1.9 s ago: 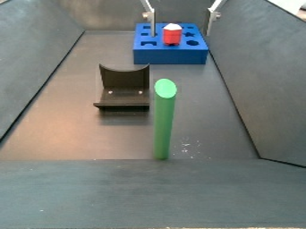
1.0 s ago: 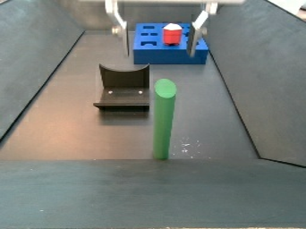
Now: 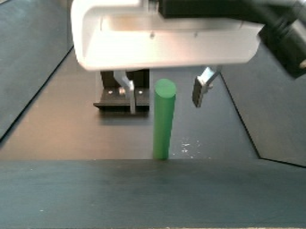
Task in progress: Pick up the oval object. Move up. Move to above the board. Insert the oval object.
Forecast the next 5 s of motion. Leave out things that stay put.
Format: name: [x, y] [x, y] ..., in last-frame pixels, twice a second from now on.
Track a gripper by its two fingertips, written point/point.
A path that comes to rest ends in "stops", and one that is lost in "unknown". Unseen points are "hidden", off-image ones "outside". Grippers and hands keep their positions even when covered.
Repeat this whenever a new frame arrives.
green oval peg: [164, 118] [164, 118] [164, 118] [164, 117] [165, 94] [170, 50] [173, 27] [176, 12] [174, 3] hidden hidden
gripper: [138, 108]/[192, 103] [153, 108]/[178, 106] [154, 108]/[178, 106] [154, 109]/[178, 106] [153, 79]/[180, 78] [161, 26]/[188, 26] outside outside outside outside outside

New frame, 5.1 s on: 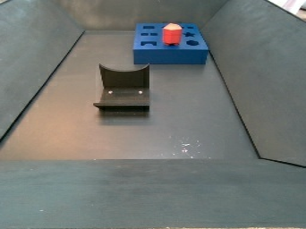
green oval peg: hidden hidden hidden hidden [173, 3] [172, 6] [174, 10] [172, 12] [170, 12] [169, 13] [167, 14]

